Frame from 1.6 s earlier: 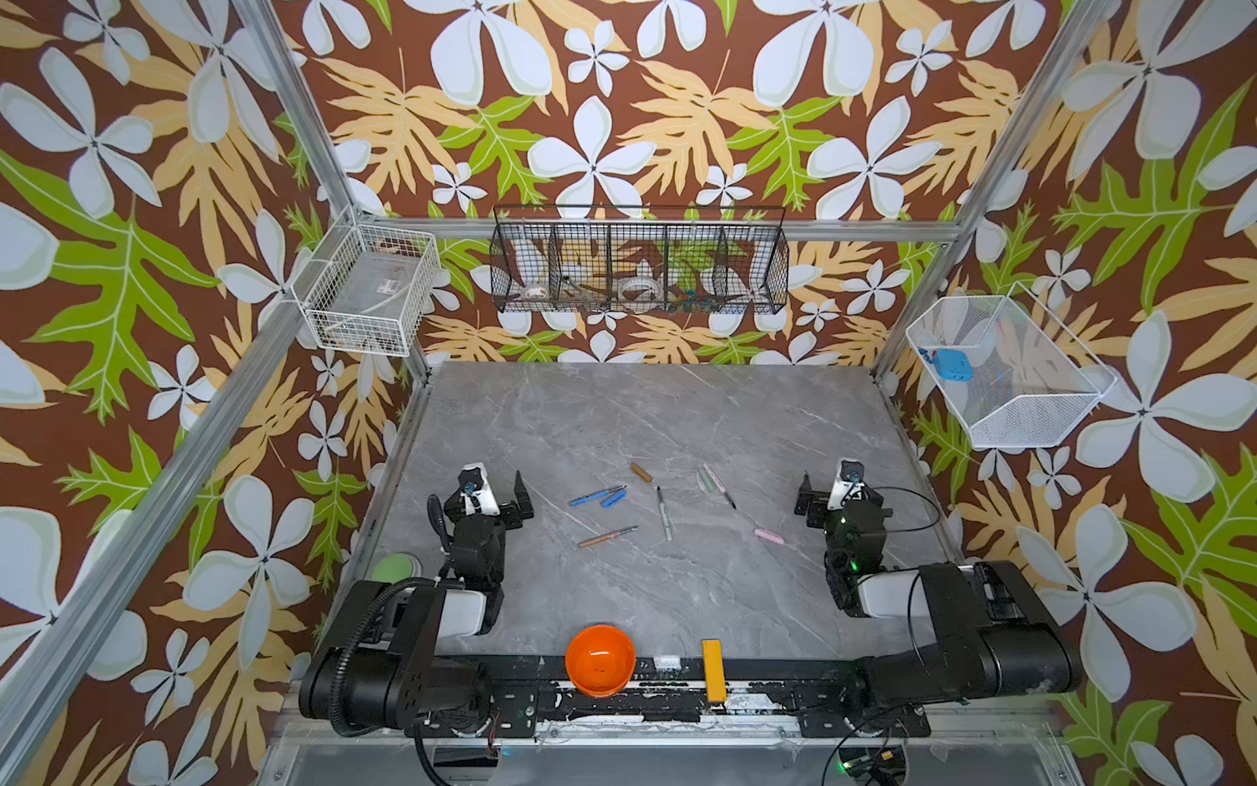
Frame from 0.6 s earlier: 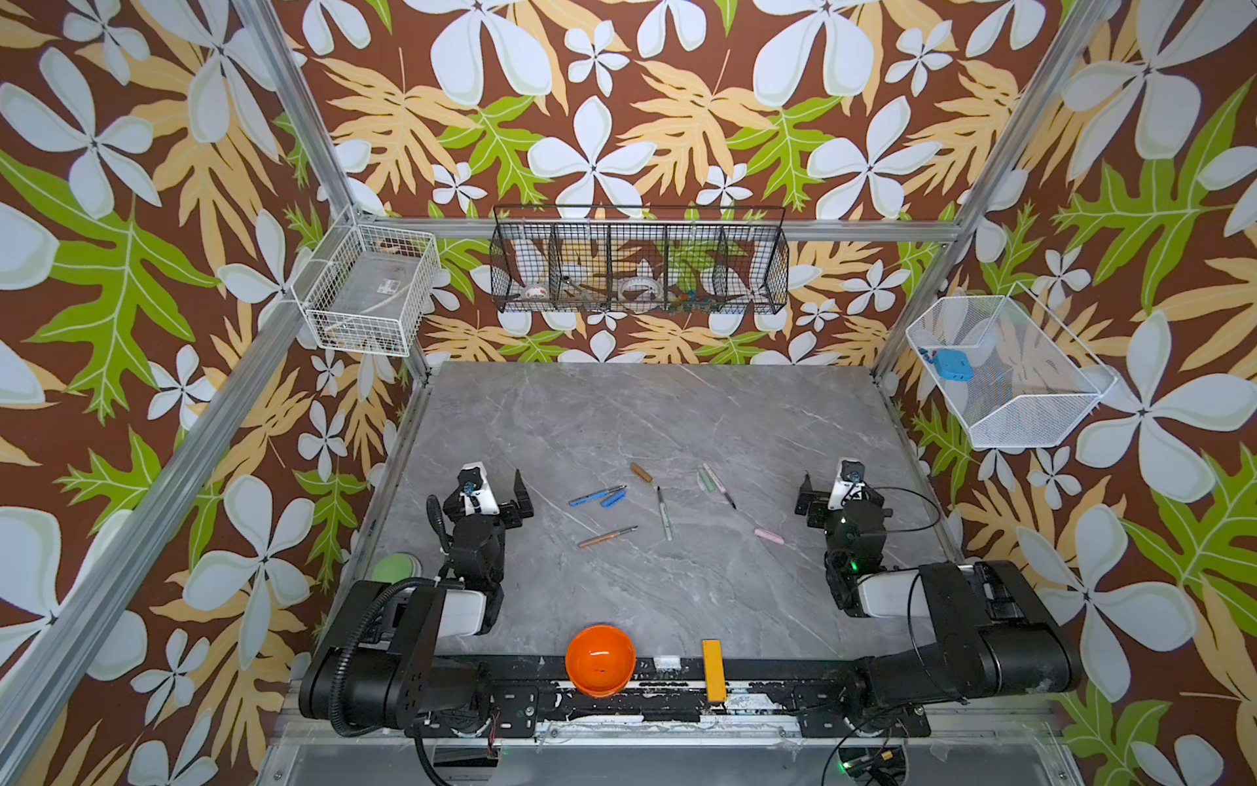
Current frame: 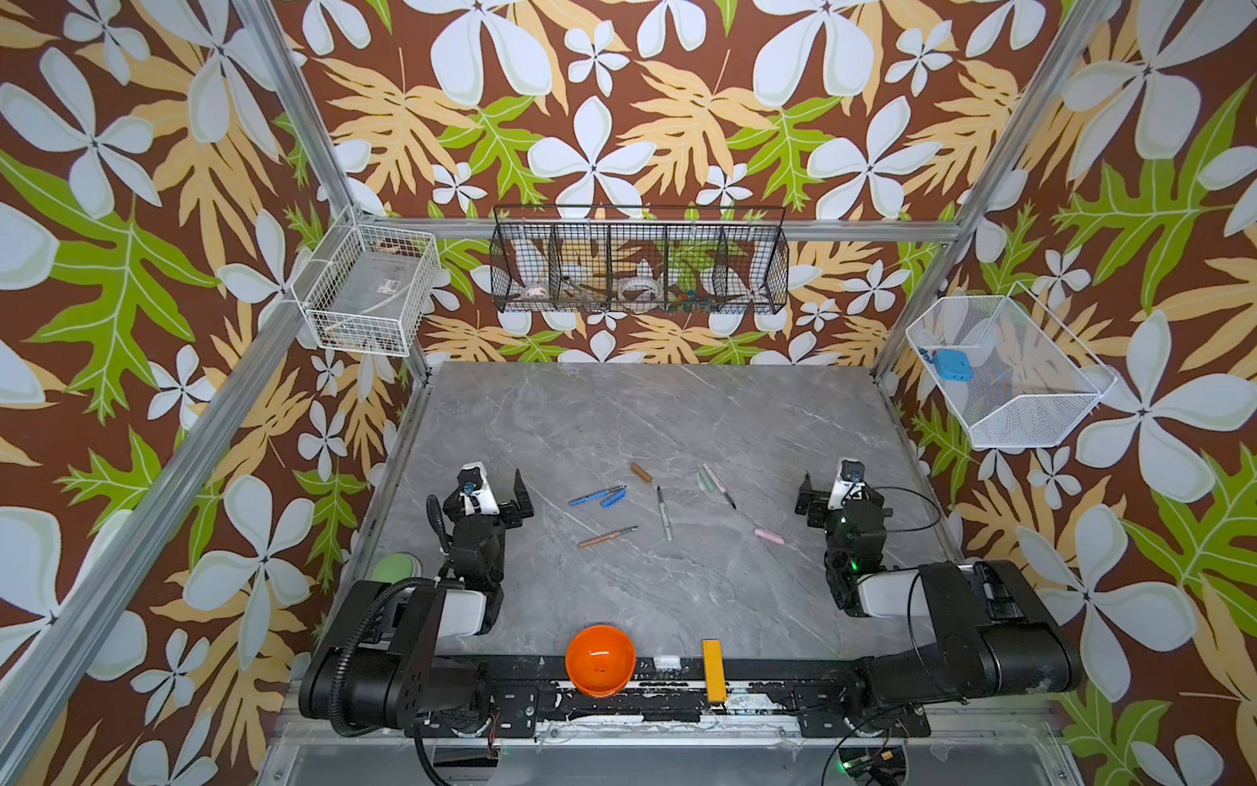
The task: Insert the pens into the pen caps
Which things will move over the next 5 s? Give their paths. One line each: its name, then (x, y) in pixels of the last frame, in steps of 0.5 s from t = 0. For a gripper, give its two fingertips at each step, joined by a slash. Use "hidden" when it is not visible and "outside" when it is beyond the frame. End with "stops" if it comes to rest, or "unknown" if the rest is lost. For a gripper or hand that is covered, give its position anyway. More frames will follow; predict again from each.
light green pen: (664, 513) (664, 513) (664, 513) (664, 513) (664, 513) (665, 511) (669, 501) (674, 491) (672, 479) (654, 465) (642, 461)
robot's left gripper: (465, 482)/(516, 473) (461, 470)/(513, 461) (455, 448)/(507, 434) (486, 450)/(533, 442) (493, 454)/(539, 447) (497, 460)/(541, 453) (498, 463)/(543, 456) (513, 467)/(555, 462) (582, 482)/(614, 486) (628, 477)/(641, 482) (638, 479)/(653, 485)
robot's right gripper: (810, 478)/(859, 484) (813, 460)/(857, 465) (742, 431)/(775, 429) (662, 489)/(685, 484) (652, 507)/(670, 502) (653, 513)/(667, 508) (660, 506)/(662, 505) (665, 496)/(665, 496) (667, 468)/(667, 468) (654, 451)/(654, 451) (641, 447)/(641, 447)

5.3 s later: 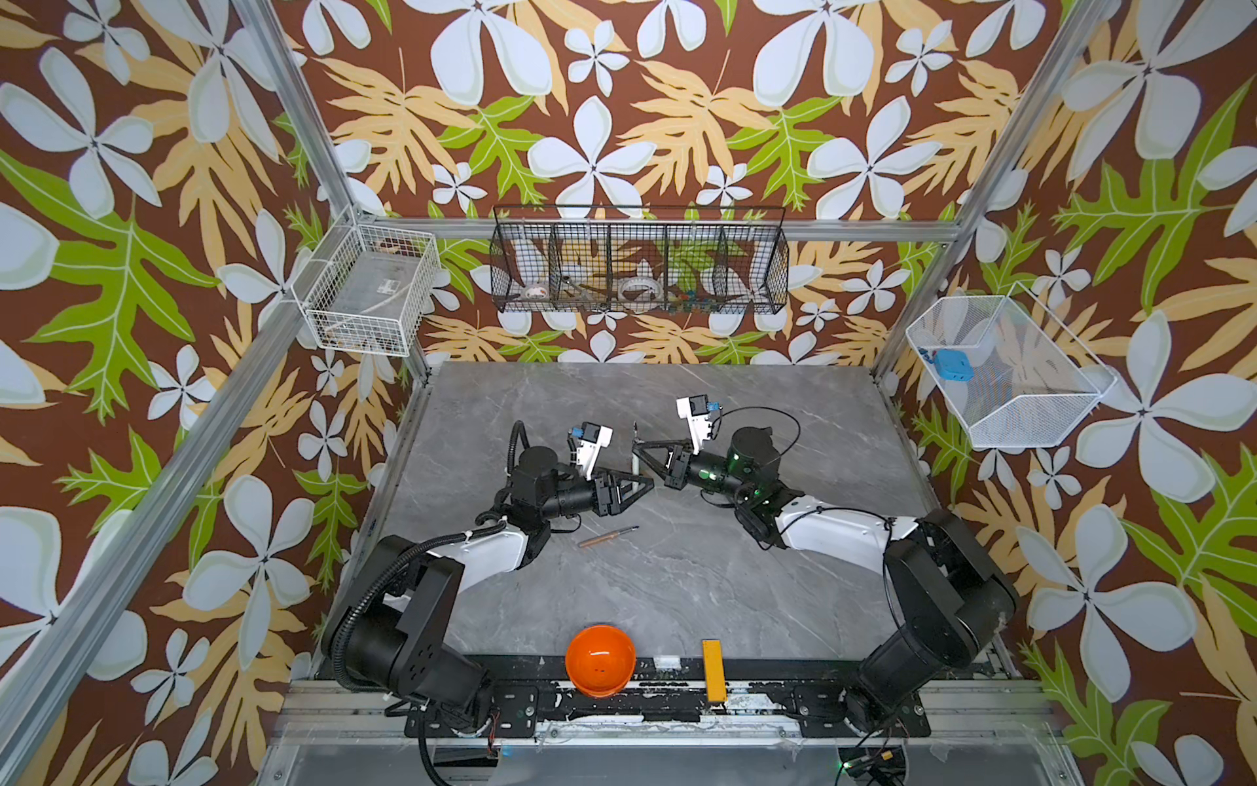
light green pen: (636, 460) (634, 462) (632, 454) (618, 455) (608, 454) (608, 452) (609, 453) (610, 455) stops
robot's left gripper: (641, 479)/(653, 484) (646, 481)/(650, 483) (645, 476)/(648, 477) (620, 475)/(624, 477) (617, 471)/(621, 473) (617, 470)/(622, 473) (617, 472)/(622, 474) (618, 473)/(622, 475) (618, 475)/(623, 477) stops
robot's right gripper: (635, 448)/(635, 448) (634, 450)/(634, 450) (638, 447)/(645, 444) (687, 456)/(705, 454) (697, 504)/(716, 502) (699, 492)/(718, 491) (699, 481)/(718, 477) stops

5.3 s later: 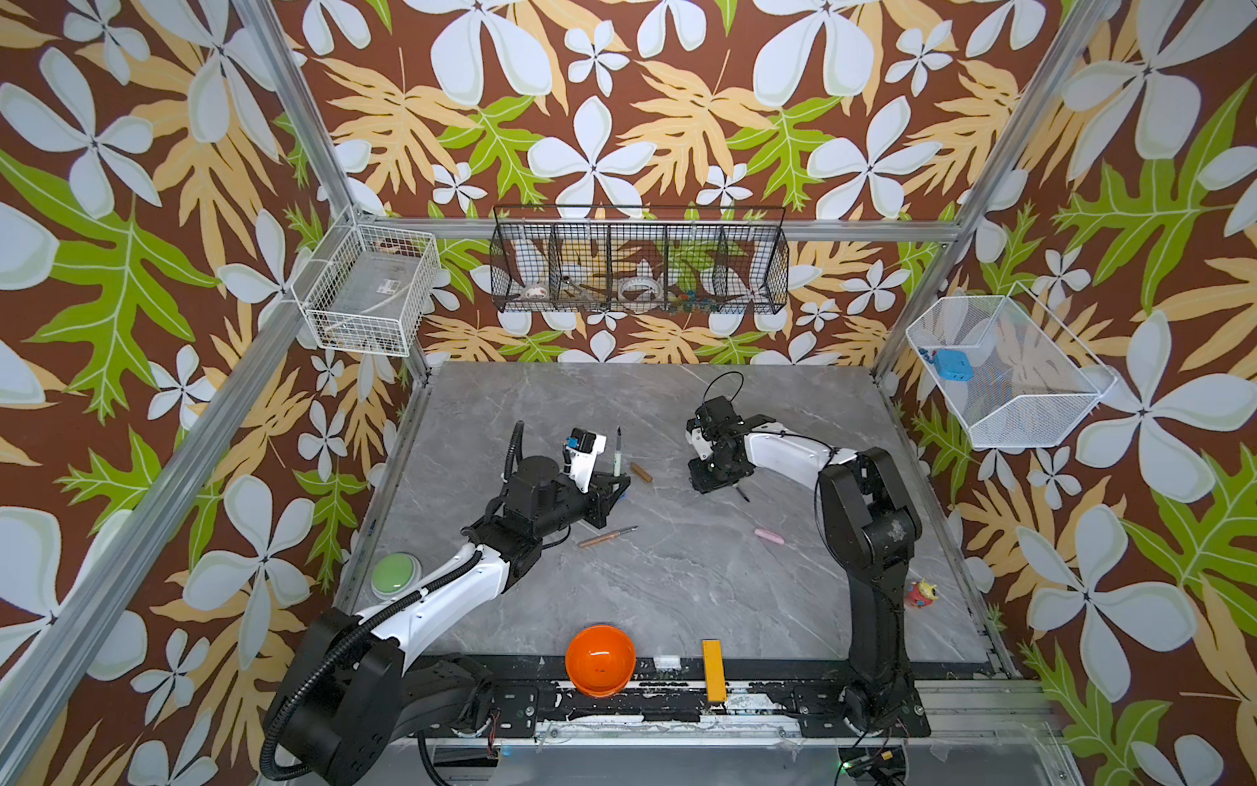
light green pen: (617, 462) (617, 462) (625, 468) (648, 468) (658, 462) (664, 461) (656, 467) stops
light green pen cap: hidden hidden hidden hidden (697, 426) (691, 413) (688, 410) (680, 412) (666, 411) stops
robot's left gripper: (625, 479)/(629, 481) (624, 479)/(629, 481) (631, 486)/(635, 488) (655, 487)/(659, 489) (667, 481)/(671, 484) (674, 482)/(679, 486) (657, 482)/(662, 486) stops
robot's right gripper: (695, 487)/(709, 482) (701, 484)/(708, 482) (702, 483)/(706, 481) (700, 455)/(704, 455) (696, 419)/(699, 419) (687, 403)/(689, 402) (687, 409)/(691, 407) (673, 408)/(676, 405) (663, 405)/(666, 402) stops

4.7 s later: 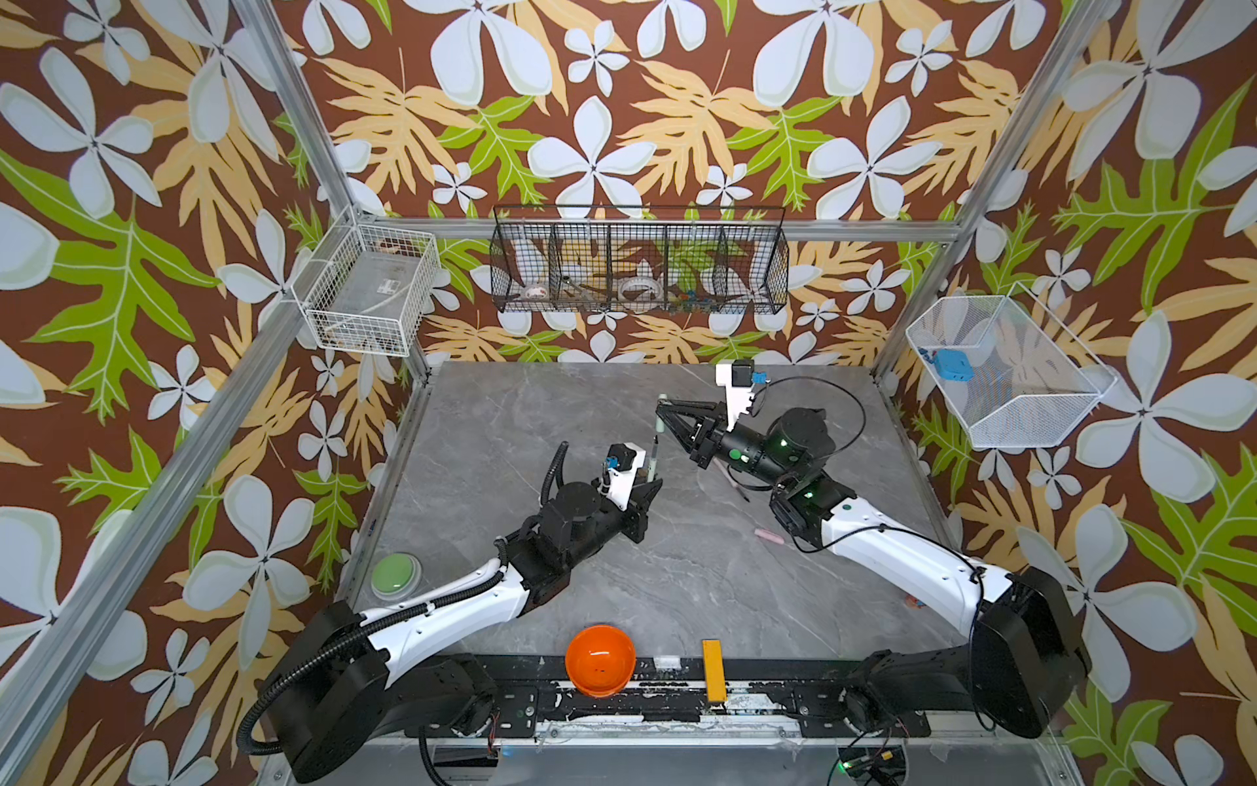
light green pen: (652, 466) (652, 466) (652, 465) (653, 463) (654, 461) (655, 458) (656, 456) (657, 457) (657, 459) (632, 477) (625, 477)
robot's left gripper: (656, 479)/(661, 483) (656, 479)/(661, 482) (657, 477)/(662, 480) (657, 476)/(662, 479) (658, 473)/(663, 477) (657, 470)/(662, 474) (660, 467)/(665, 471) (661, 468)/(666, 471) (661, 470)/(666, 474) (636, 489)/(642, 493) (629, 490)/(634, 493)
robot's right gripper: (658, 408)/(661, 405) (656, 411)/(659, 408) (656, 416)/(659, 414) (659, 418)/(661, 415) (655, 418)/(657, 415) (661, 426)/(663, 423) (666, 425)/(668, 422) (668, 425)/(670, 423) (671, 419)/(673, 416) (673, 440)/(676, 439) (689, 530)/(694, 529)

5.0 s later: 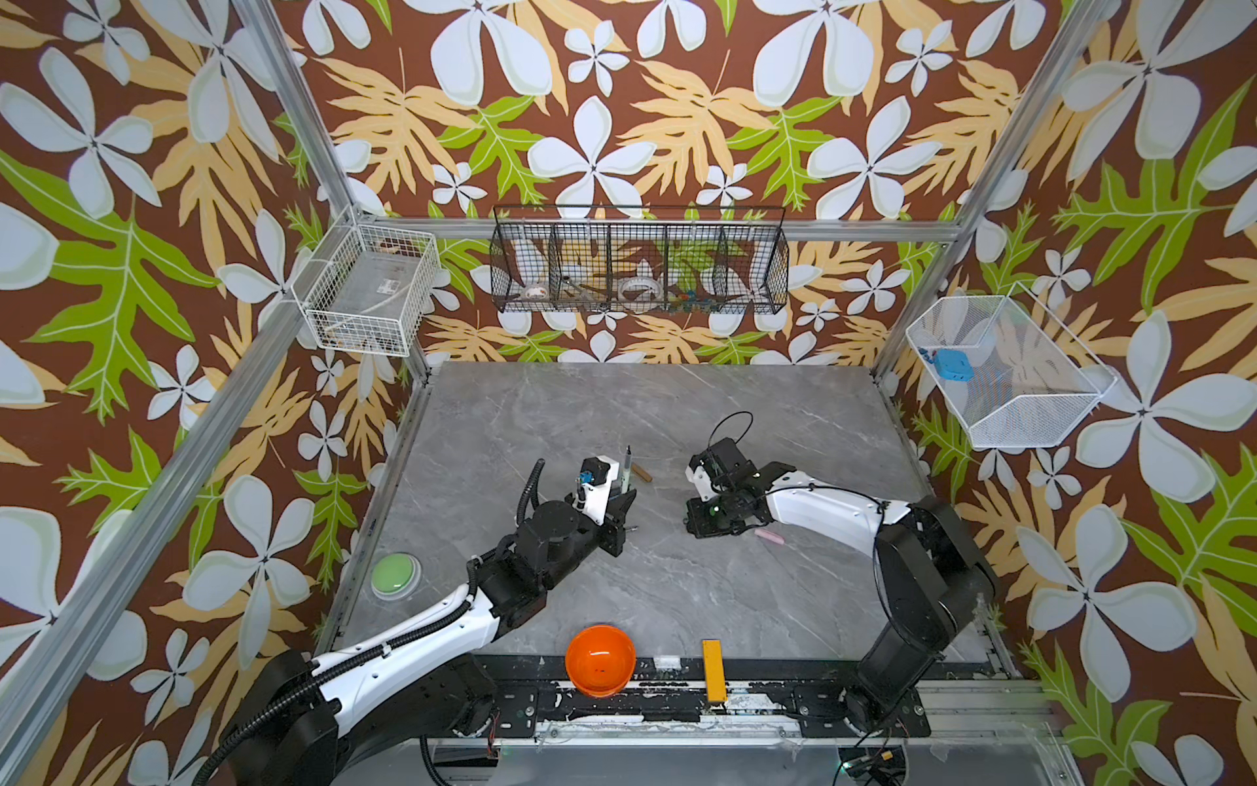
light green pen: (625, 477) (626, 480) (627, 481) (630, 481) (636, 477) (643, 476) (650, 473) (655, 472) stops
light green pen cap: hidden hidden (699, 538) (699, 538) hidden hidden hidden (676, 408) (669, 408) (667, 415) (666, 420)
robot's left gripper: (629, 490)/(634, 493) (628, 494)/(633, 497) (628, 494)/(634, 497) (632, 494)/(637, 498) (639, 490)/(644, 494) (646, 489)/(651, 492) (655, 485)/(660, 488) stops
robot's right gripper: (689, 530)/(694, 529) (689, 542)/(704, 538) (686, 532)/(701, 527) (694, 535)/(702, 532) (688, 506)/(692, 504) (695, 469)/(699, 468) (687, 426)/(691, 424) (677, 401)/(680, 399) (669, 403)/(672, 401) stops

